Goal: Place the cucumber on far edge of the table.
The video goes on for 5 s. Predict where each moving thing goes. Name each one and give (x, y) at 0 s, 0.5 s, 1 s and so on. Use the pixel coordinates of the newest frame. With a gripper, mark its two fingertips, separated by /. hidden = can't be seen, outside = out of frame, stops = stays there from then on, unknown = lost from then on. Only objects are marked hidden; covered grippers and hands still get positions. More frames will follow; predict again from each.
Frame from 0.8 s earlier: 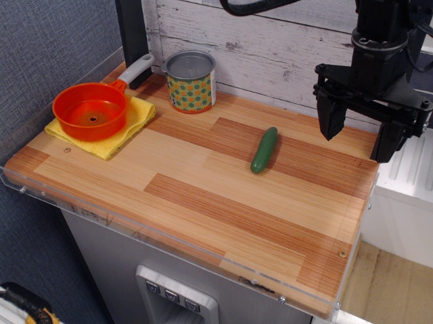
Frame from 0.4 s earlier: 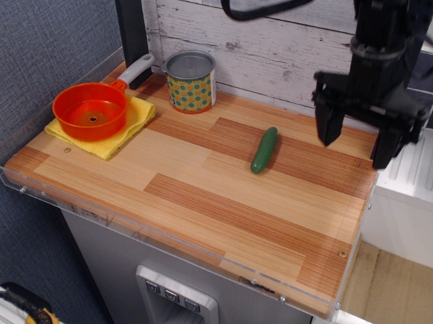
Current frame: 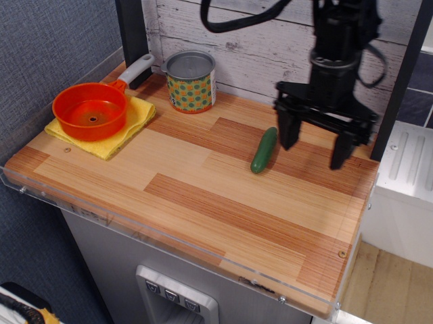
green cucumber: (265, 150) (260, 148) (256, 146) (252, 145) (231, 155) (207, 167) (170, 187) (148, 197) (135, 199) stops
black robot gripper: (286, 149)/(335, 169) (271, 149)/(311, 165) (256, 150)/(288, 162) (241, 150)/(264, 159) (219, 162)/(242, 166) (195, 177)/(220, 176) (161, 200)/(185, 190) (141, 212)/(163, 198) (130, 218)/(152, 199) (127, 219)/(161, 193) (126, 209)/(167, 181)

